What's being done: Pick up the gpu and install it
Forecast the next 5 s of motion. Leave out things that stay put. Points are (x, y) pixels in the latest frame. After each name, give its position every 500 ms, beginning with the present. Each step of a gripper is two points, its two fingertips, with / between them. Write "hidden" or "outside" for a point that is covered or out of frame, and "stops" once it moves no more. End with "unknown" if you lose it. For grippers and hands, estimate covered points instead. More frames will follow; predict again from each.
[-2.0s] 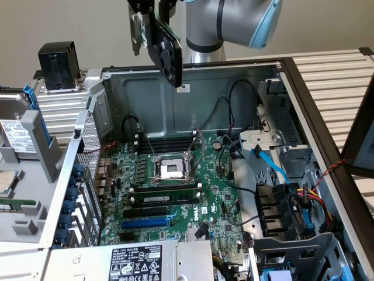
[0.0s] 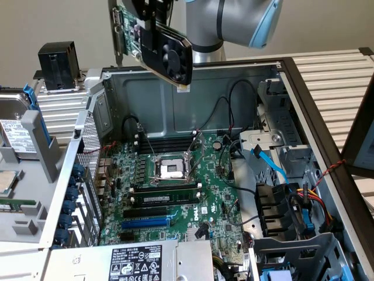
green and black graphics card: (153, 46) (152, 47) (150, 48) (149, 49) (148, 50) (146, 52) (145, 53) stops
black two-finger gripper: (148, 50)/(155, 47) (148, 51)/(155, 48) (148, 52)/(154, 49) (148, 53)/(153, 50) (148, 54)/(153, 51) (148, 55)/(152, 52) (149, 56)/(152, 52) (150, 56)/(152, 53) stops

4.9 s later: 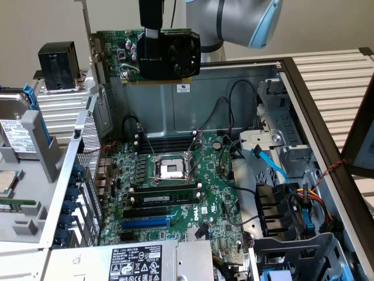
green and black graphics card: (144, 56) (145, 58) (145, 63) (146, 70) (145, 79) (143, 86) (142, 93) (142, 99) (142, 108) (142, 118) (142, 125)
black two-finger gripper: (152, 57)/(153, 54) (152, 60)/(153, 56) (153, 65)/(154, 62) (153, 73)/(154, 69) (152, 82)/(153, 78) (151, 89)/(151, 85) (149, 96)/(150, 92) (148, 102)/(149, 99) (148, 112)/(149, 108) (148, 122)/(149, 118) (148, 129)/(149, 125)

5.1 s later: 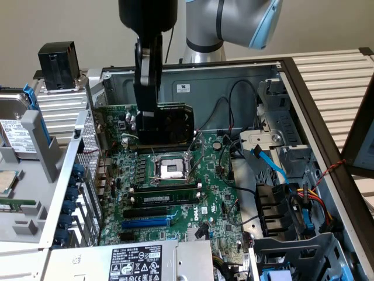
green and black graphics card: (142, 126) (142, 134) (143, 144) (143, 154) (141, 159) (142, 162) (142, 163) (140, 164) (139, 168) (138, 172) (138, 180)
black two-finger gripper: (148, 130)/(149, 126) (148, 138)/(149, 135) (148, 148)/(149, 145) (148, 159)/(149, 155) (147, 164)/(148, 160) (148, 166)/(149, 162) (148, 167)/(148, 163) (146, 168)/(146, 164) (144, 171)/(145, 168) (143, 176)/(144, 172) (144, 184)/(144, 181)

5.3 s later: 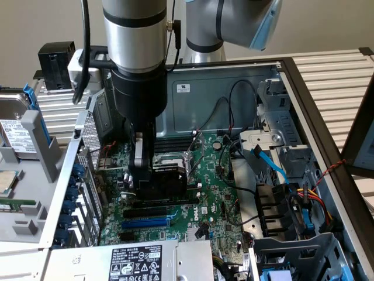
green and black graphics card: (138, 184) (137, 189) (137, 193) (136, 195) (136, 196) (135, 197) (134, 197) (134, 198) (133, 200) stops
black two-finger gripper: (144, 189)/(144, 186) (143, 194)/(144, 190) (143, 199)/(143, 195) (142, 200)/(143, 196) (142, 201)/(142, 197) (141, 202)/(142, 198) (140, 203)/(141, 198) (140, 204)/(140, 200) (139, 205)/(140, 201) stops

